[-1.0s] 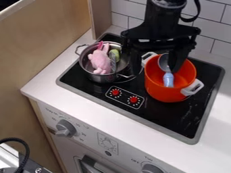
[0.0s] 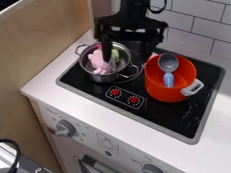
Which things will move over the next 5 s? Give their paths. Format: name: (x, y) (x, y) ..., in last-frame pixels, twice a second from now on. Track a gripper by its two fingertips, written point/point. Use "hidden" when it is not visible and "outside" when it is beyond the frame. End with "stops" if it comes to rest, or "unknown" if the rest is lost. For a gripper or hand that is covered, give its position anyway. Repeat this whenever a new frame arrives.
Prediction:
pink plush bunny: (100, 60) (100, 60) (100, 60) (100, 60) (100, 60) (100, 60) (101, 60) (99, 58) (98, 56) (100, 53) (104, 50)
green-handled grey spatula: (114, 60) (114, 60) (114, 60) (114, 60) (114, 60) (115, 60) (119, 61) (118, 61) stops
black robot gripper: (107, 61)/(143, 62) (96, 60)/(131, 62) (85, 59)/(119, 61) (73, 58)/(107, 61) (76, 59)/(108, 62) (80, 61)/(111, 64) (85, 65)/(115, 66) (87, 64)/(110, 66) (88, 64)/(105, 66) (93, 64)/(108, 66) (100, 63)/(115, 65)

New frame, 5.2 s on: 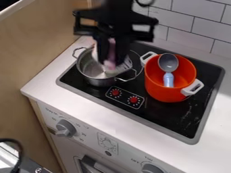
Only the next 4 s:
pink plush bunny: (105, 48) (147, 88) (170, 111) (168, 110) (162, 117) (156, 136) stops
black robot gripper: (102, 63)/(118, 64) (146, 106)/(164, 107) (170, 130)/(188, 131) (166, 127)/(185, 127) (157, 121)/(183, 119) (144, 109)/(183, 107) (123, 89)/(161, 88) (102, 69)/(140, 70) (81, 49)/(119, 51)

